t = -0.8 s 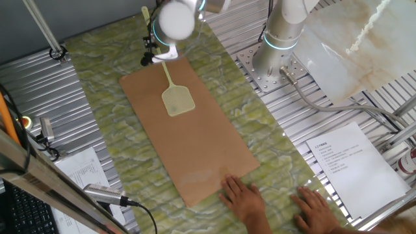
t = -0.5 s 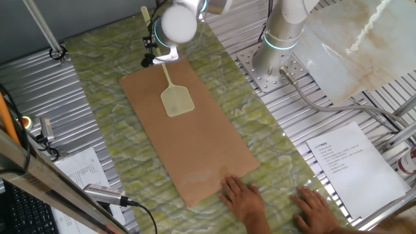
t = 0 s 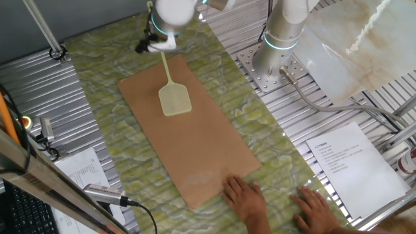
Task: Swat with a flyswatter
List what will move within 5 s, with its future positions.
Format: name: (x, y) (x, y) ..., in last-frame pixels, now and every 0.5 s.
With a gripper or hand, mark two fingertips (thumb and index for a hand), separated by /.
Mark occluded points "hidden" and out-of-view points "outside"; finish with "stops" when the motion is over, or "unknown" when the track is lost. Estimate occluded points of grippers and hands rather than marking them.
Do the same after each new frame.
pale green flyswatter: (170, 80) (167, 74) (166, 77) (165, 79) (166, 78) (167, 78) (168, 78) (171, 83) (174, 88) (176, 92) (176, 92)
hand on the left: (255, 183)/(237, 176) (288, 218)/(272, 205) (288, 218)/(272, 205) (288, 218)/(272, 205) (293, 211)/(277, 198) (304, 196)/(290, 180) (316, 180)/(302, 162) (307, 195)/(292, 180) (297, 210)/(281, 197) (290, 222)/(273, 211) (290, 222)/(273, 211)
gripper: (159, 41)/(157, 41) (160, 41)/(158, 41) (161, 44)/(159, 44) (162, 46)/(160, 46) (164, 44)/(162, 44) (165, 45)/(163, 45) (164, 46)/(162, 47) (164, 47)/(162, 47) (167, 46)/(159, 47) (168, 45)/(160, 45) (165, 44)/(165, 44)

